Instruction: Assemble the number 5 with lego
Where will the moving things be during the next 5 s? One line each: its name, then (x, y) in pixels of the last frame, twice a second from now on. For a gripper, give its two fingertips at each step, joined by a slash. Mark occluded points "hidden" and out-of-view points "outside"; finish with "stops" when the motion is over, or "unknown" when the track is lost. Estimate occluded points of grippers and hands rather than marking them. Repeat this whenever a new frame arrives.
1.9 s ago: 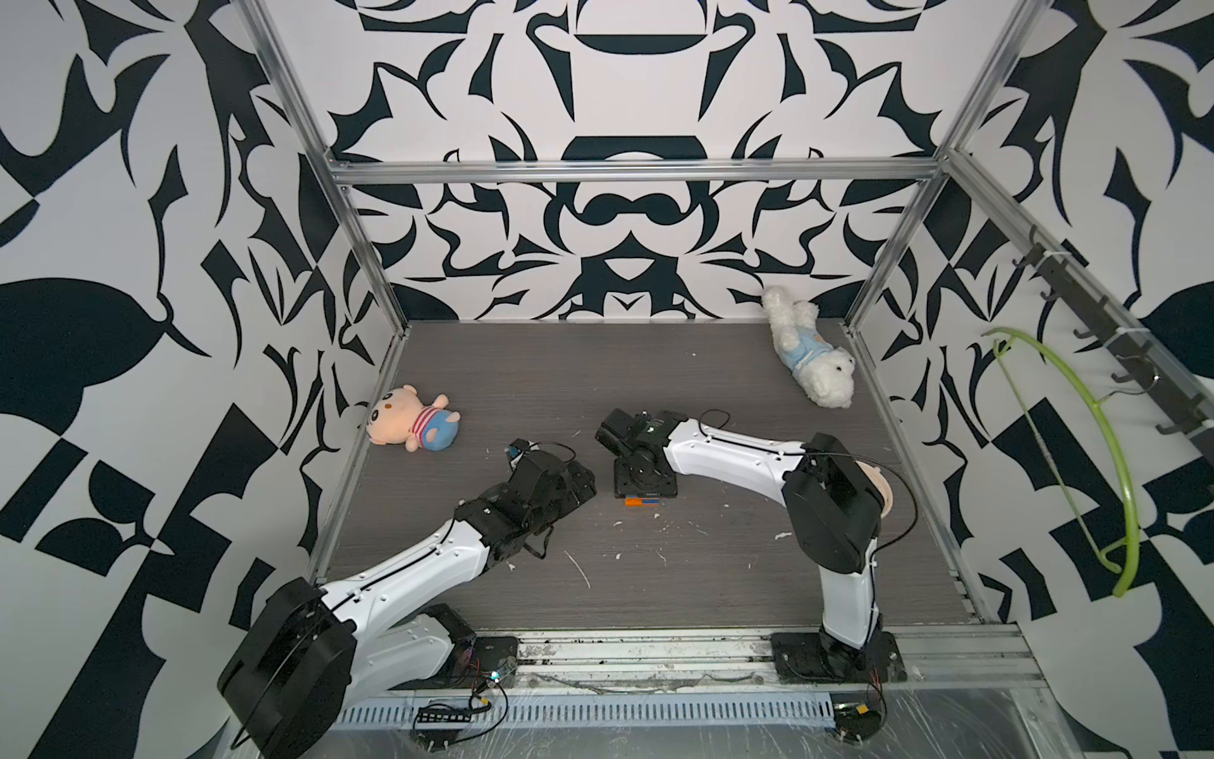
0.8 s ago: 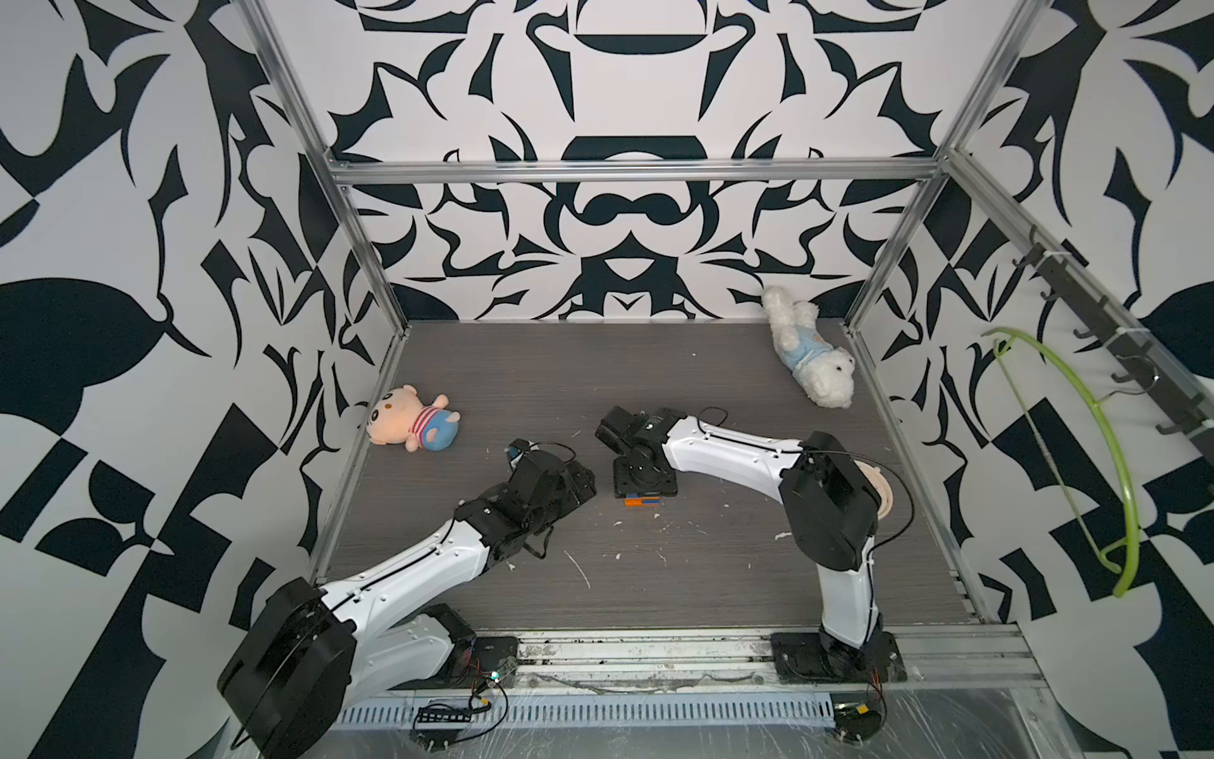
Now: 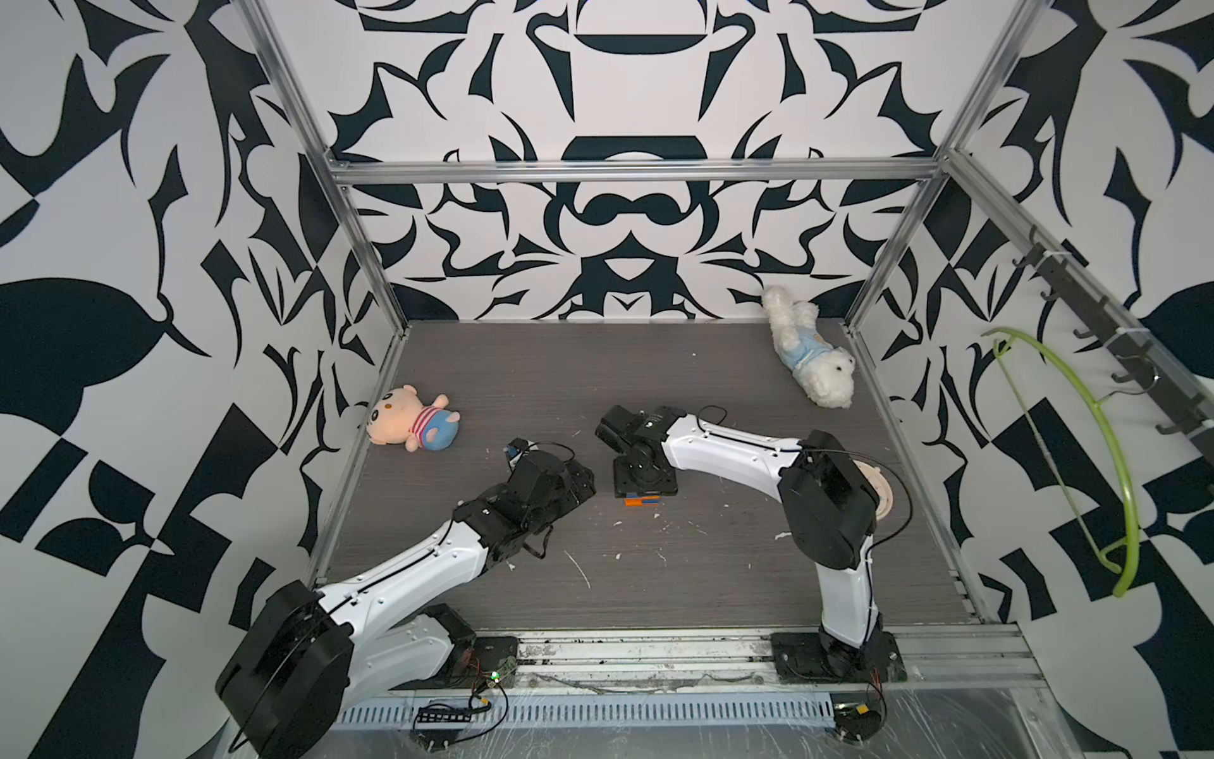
right gripper: (618, 495)/(673, 491) (626, 499)/(679, 495) (626, 499)/(679, 495) (626, 499)/(680, 496) (626, 499)/(681, 497) (627, 499)/(681, 497) (628, 499)/(681, 497) (628, 499)/(681, 497) (626, 499)/(681, 497) (623, 499)/(685, 497) (660, 488)/(682, 471)

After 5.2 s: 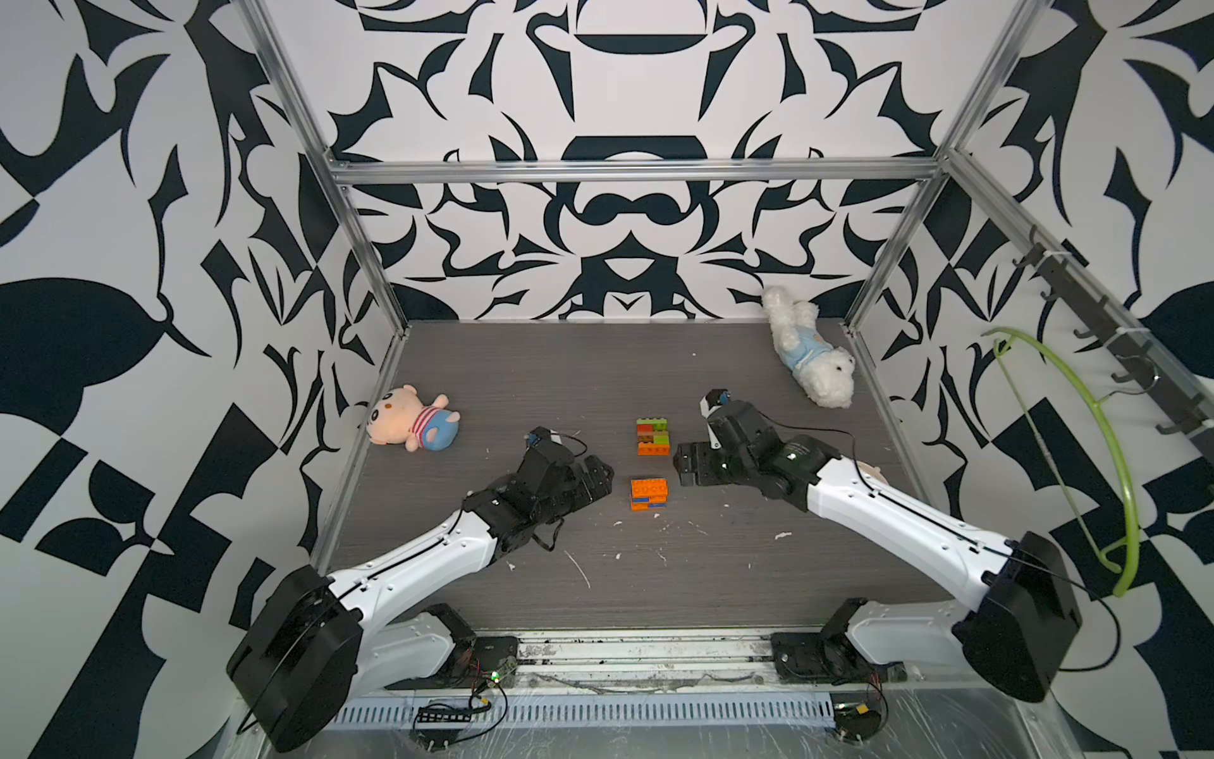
orange and blue lego assembly: (649, 493) (649, 493) (649, 493) (648, 493) (644, 494) (637, 505) (626, 518) stops
right gripper: (681, 482)/(679, 457) (665, 507)/(676, 486) (657, 508)/(668, 489) (646, 503)/(660, 488) (642, 504)/(656, 489) (636, 515)/(649, 498) (628, 527)/(639, 509) (625, 529)/(636, 511) (627, 523)/(637, 505) (631, 513)/(641, 498) (692, 479)/(677, 455)

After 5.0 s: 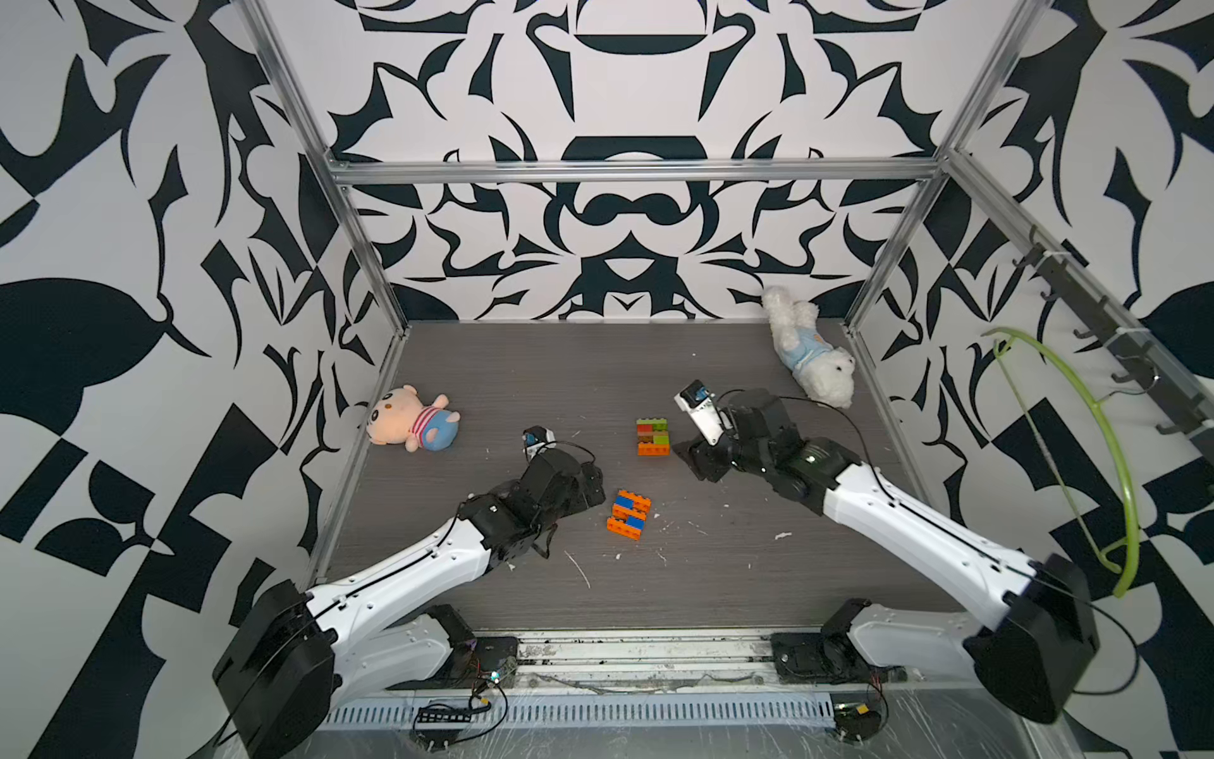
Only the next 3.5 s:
left gripper: (603, 499)/(592, 478) (584, 489)/(576, 462) (542, 469)/(533, 439) (509, 462)/(502, 438) (505, 465)/(497, 440) (500, 457)/(492, 432) stops
right gripper: (696, 476)/(679, 452) (757, 474)/(746, 443) (782, 465)/(773, 436) (768, 474)/(762, 448) stops

